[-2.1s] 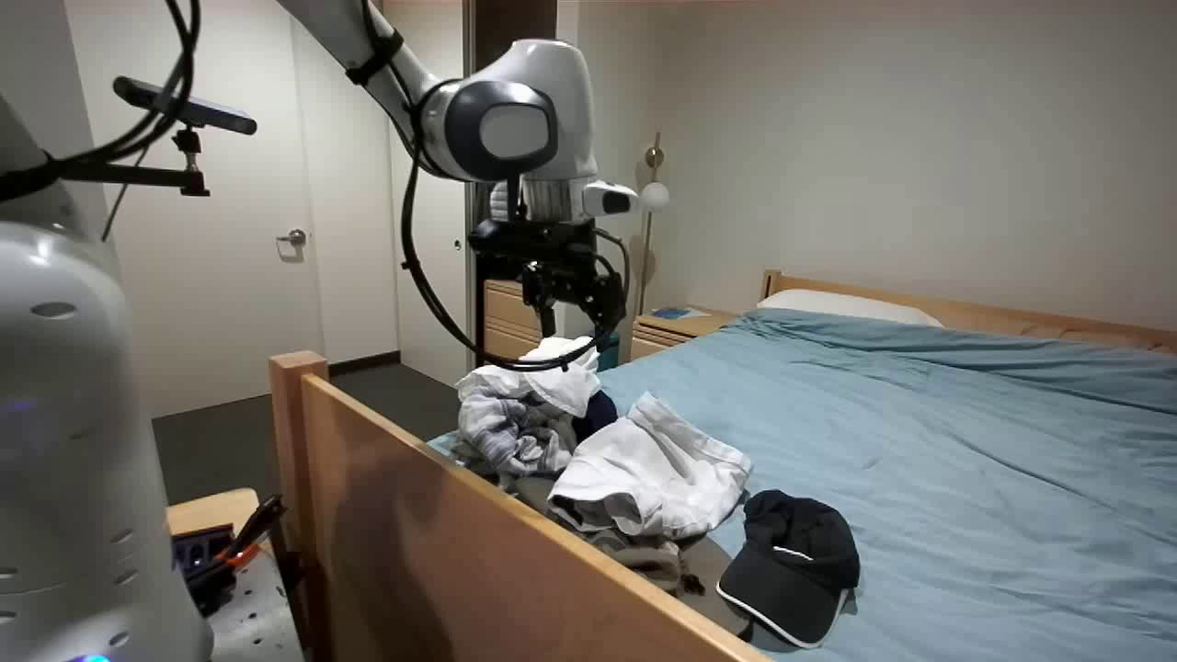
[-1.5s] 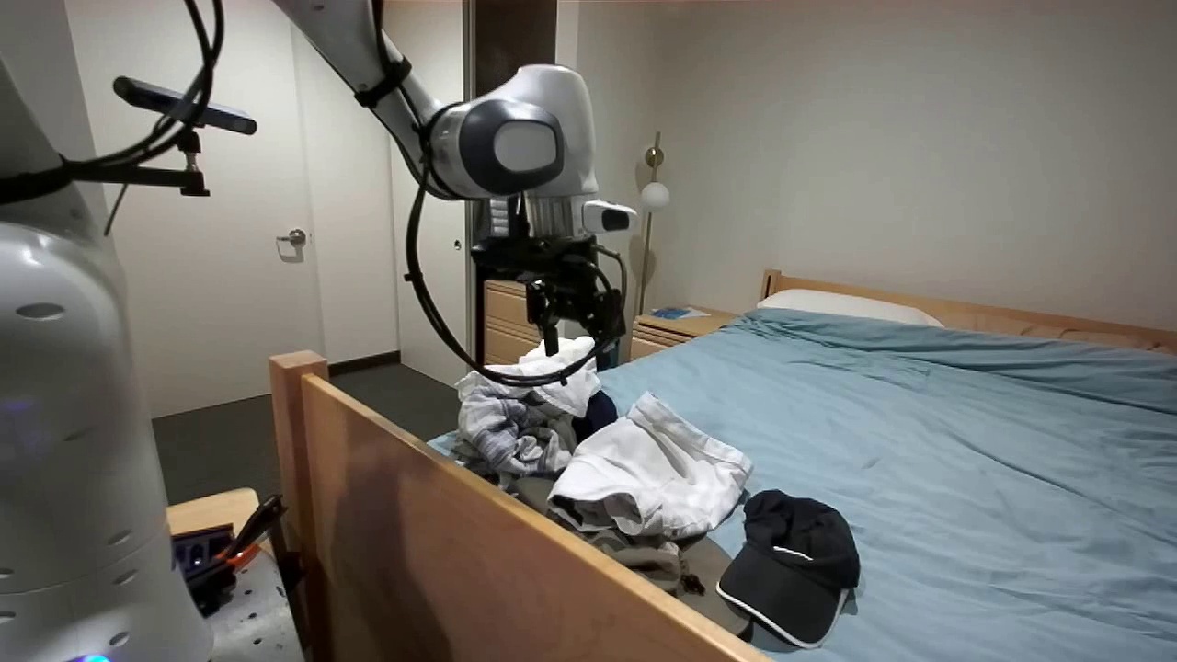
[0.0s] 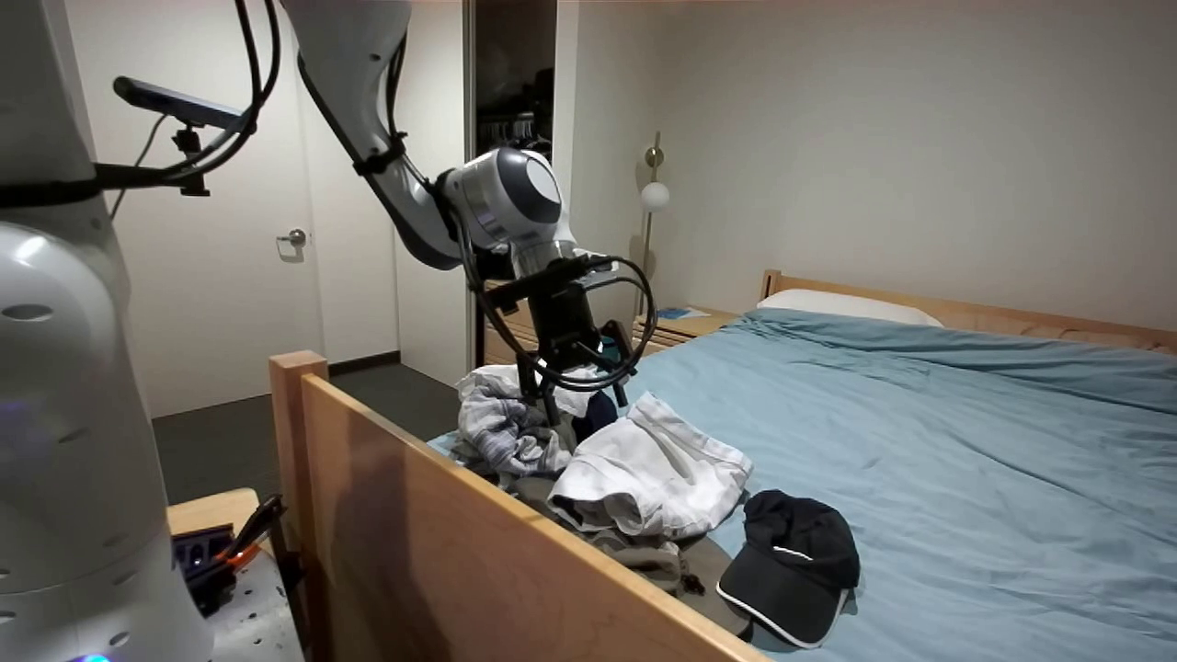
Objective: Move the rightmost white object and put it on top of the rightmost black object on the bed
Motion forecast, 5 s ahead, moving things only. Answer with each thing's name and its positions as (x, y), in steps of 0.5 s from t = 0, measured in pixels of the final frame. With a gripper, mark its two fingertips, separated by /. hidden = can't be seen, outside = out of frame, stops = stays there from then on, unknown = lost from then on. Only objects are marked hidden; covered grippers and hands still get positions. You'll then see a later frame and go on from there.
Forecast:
white shorts: (651, 473) (651, 473) (651, 473) (651, 473) (658, 475) (668, 476) (678, 476) (682, 474) (689, 453) (713, 406) (808, 379)
gripper: (622, 406)/(560, 424) (618, 407)/(554, 426) (610, 456)/(549, 476) (606, 473)/(546, 492) (608, 491)/(550, 507) (646, 491)/(591, 506) (657, 496)/(618, 505) (640, 500)/(625, 503) (654, 465)/(643, 467) (722, 352)/(711, 355) (808, 238)/(796, 243)

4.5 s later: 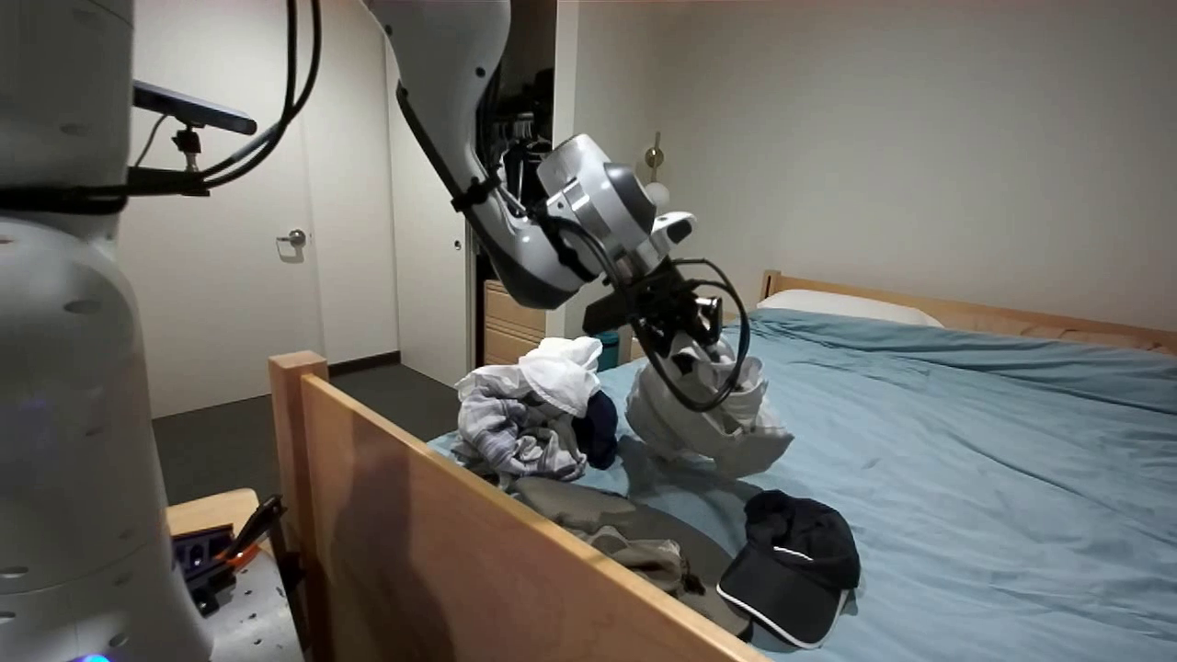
white shorts: (706, 408) (802, 381) (898, 353) (923, 365) (907, 375) (862, 432) (824, 483) (815, 526) (801, 548) (765, 539) (727, 528)
black baseball cap: (793, 566) (793, 566) (793, 566) (793, 566) (793, 566) (793, 566) (793, 568) (789, 573) (781, 578) (772, 579) (765, 575)
gripper: (717, 361)/(706, 363) (801, 244)/(789, 249) (891, 239)/(879, 245) (882, 280)/(874, 286) (861, 283)/(856, 291) (825, 349)/(820, 357) (781, 447)/(775, 453) (776, 531)/(765, 534) (742, 581)/(728, 583) (692, 578)/(652, 583) (641, 557)/(575, 564)

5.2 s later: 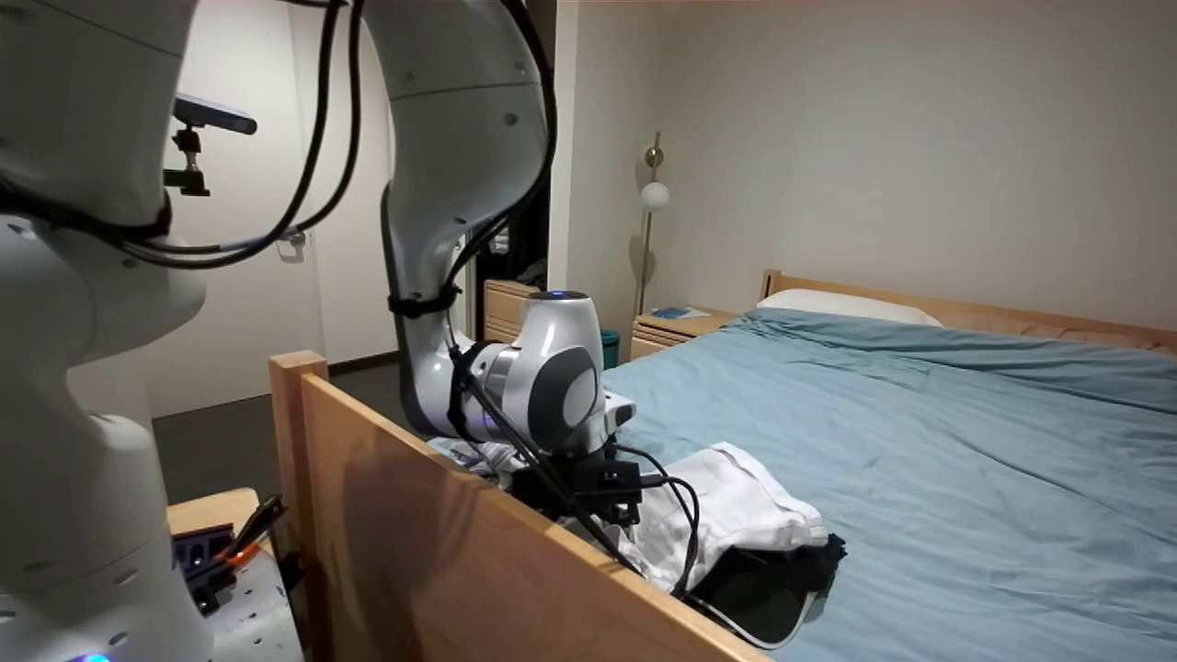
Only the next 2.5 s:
gripper: (615, 548)/(550, 552) (643, 496)/(582, 481) (721, 431)/(660, 406) (723, 414)/(661, 386) (702, 385)/(642, 361) (635, 395)/(579, 367)

